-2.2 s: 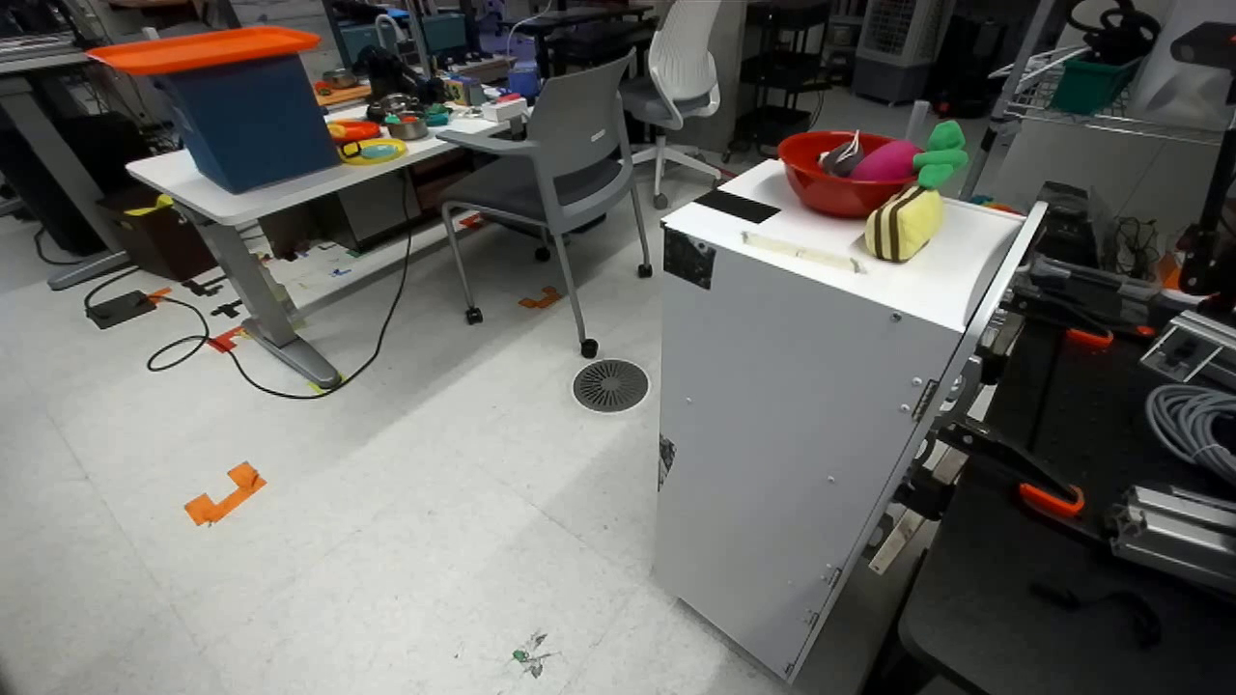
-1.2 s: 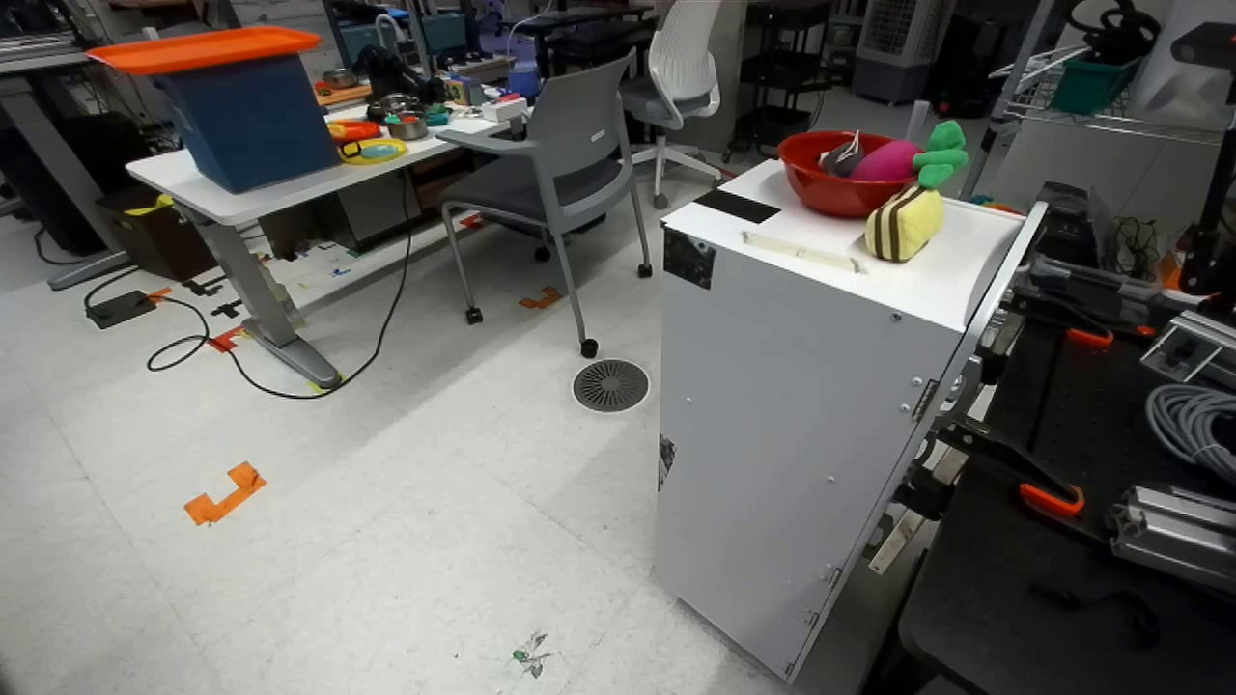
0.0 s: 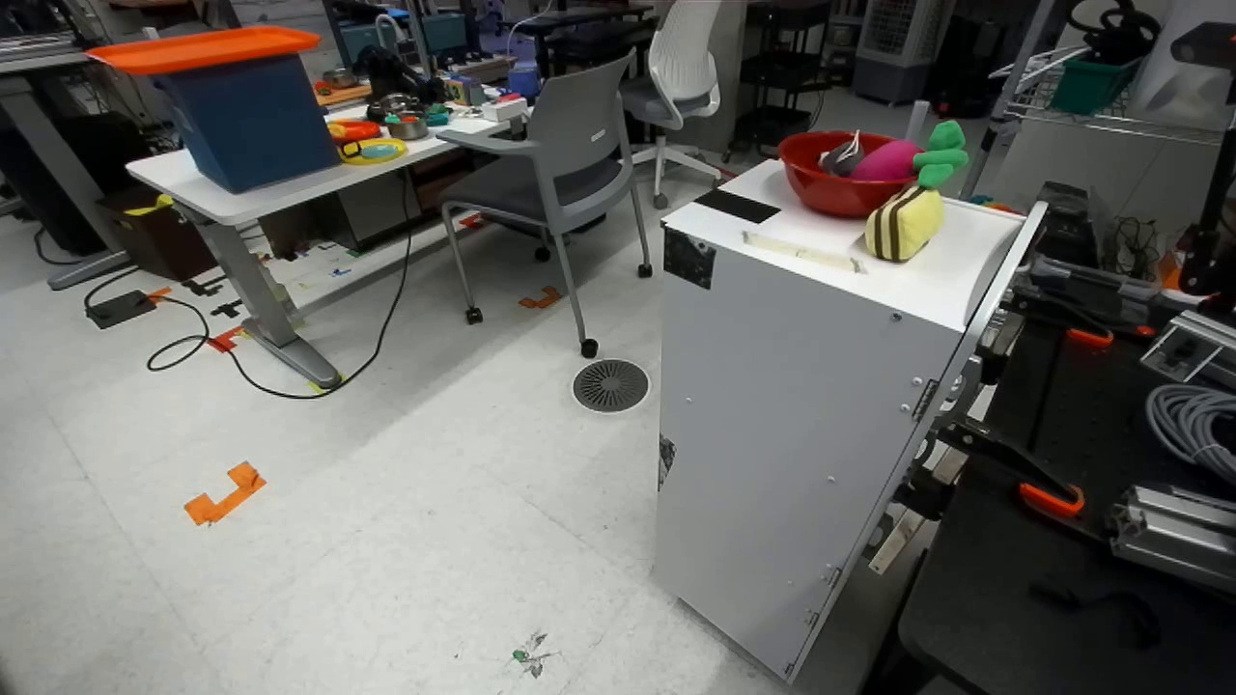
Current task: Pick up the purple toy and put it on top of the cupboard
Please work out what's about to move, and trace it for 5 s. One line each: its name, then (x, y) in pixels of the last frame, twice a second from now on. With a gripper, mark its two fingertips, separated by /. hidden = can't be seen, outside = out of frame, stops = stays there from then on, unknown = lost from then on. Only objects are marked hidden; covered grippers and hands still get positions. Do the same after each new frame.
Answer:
black robot gripper: outside outside outside outside outside outside outside outside (902, 46)/(886, 25) (865, 67)/(853, 42) (828, 88)/(820, 60)

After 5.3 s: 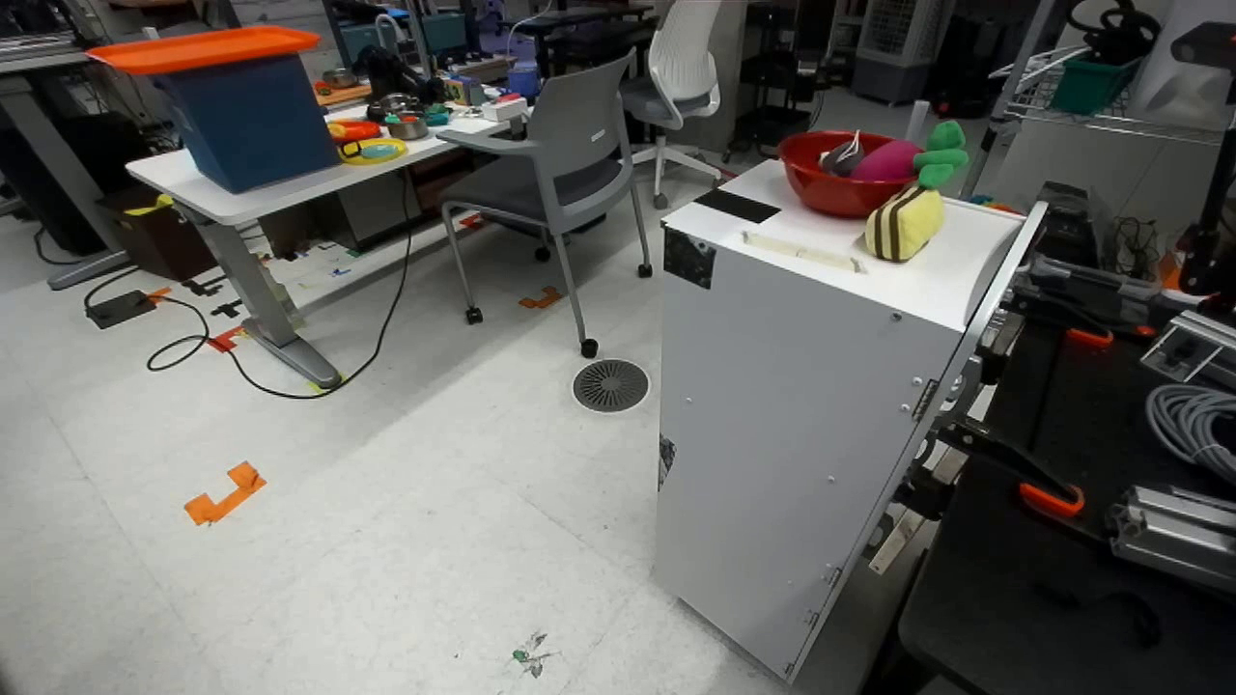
purple plush radish with green leaves: (908, 160) (908, 160) (908, 160) (908, 160) (914, 160) (937, 164) stops
red bowl: (846, 174) (846, 174) (846, 174) (846, 174) (846, 174) (864, 177) (871, 179) stops
grey and white plush toy: (842, 160) (842, 160) (842, 160) (842, 160) (848, 164) (875, 169) (880, 170) stops
black robot gripper: (803, 102)/(798, 71) (815, 118)/(808, 87) (827, 134)/(819, 103) (839, 153)/(833, 122) (867, 180)/(857, 147) (901, 192)/(892, 158) (916, 189)/(907, 155) (923, 181)/(916, 151) (919, 169)/(917, 149) stops

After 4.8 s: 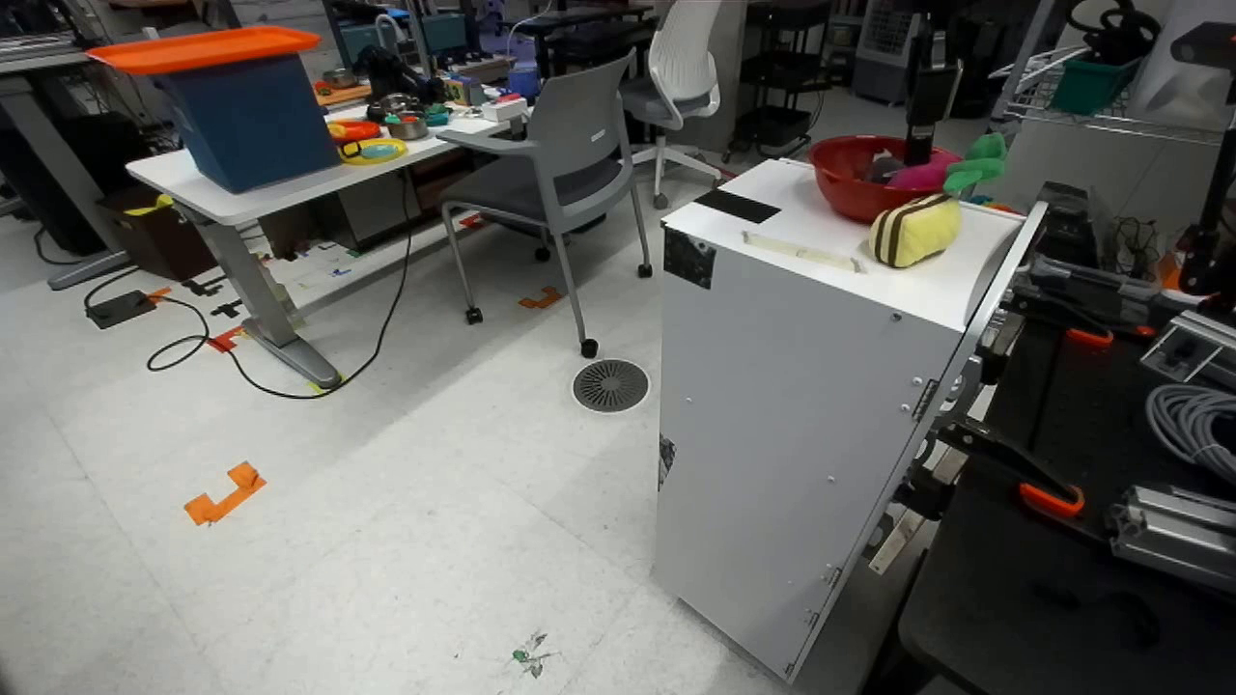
purple plush radish with green leaves: (944, 170) (944, 170) (944, 170) (931, 166) (910, 158) (892, 150) (880, 143) (877, 141) (872, 140) (867, 133) (865, 108)
red bowl: (879, 180) (879, 180) (879, 180) (872, 175) (858, 170) (844, 166) (834, 162) stops
grey and white plush toy: (886, 172) (886, 172) (886, 172) (876, 166) (857, 159) (836, 154) (818, 151) (815, 150) stops
black robot gripper: (917, 166)/(917, 156) (919, 168)/(919, 149) (932, 165)/(923, 141) (923, 164)/(911, 138) (901, 163)/(890, 135) (886, 159)/(878, 133) (876, 152)/(873, 131) (873, 150)/(871, 131) (870, 147)/(868, 128) (865, 135)/(863, 116) (865, 108)/(863, 89)

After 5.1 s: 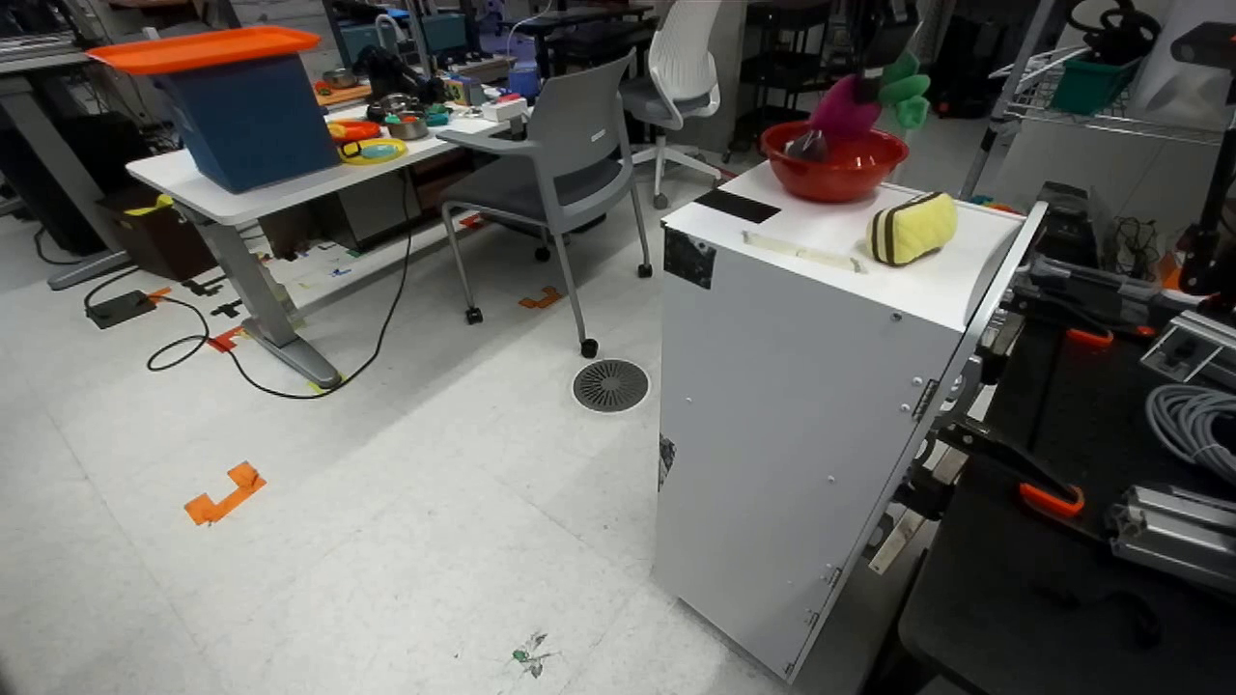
purple plush radish with green leaves: (865, 104) (850, 78) (820, 71) (812, 85) (793, 93) (775, 107) (751, 182) (740, 183) stops
black robot gripper: (865, 104)/(863, 85) (850, 78)/(848, 61) (824, 71)/(822, 54) (816, 85)/(816, 66) (799, 92)/(799, 72) (785, 99)/(783, 77) (800, 101)/(763, 72) (810, 94)/(763, 65) (828, 94)/(781, 65) (856, 106)/(807, 77) (865, 83)/(817, 56)

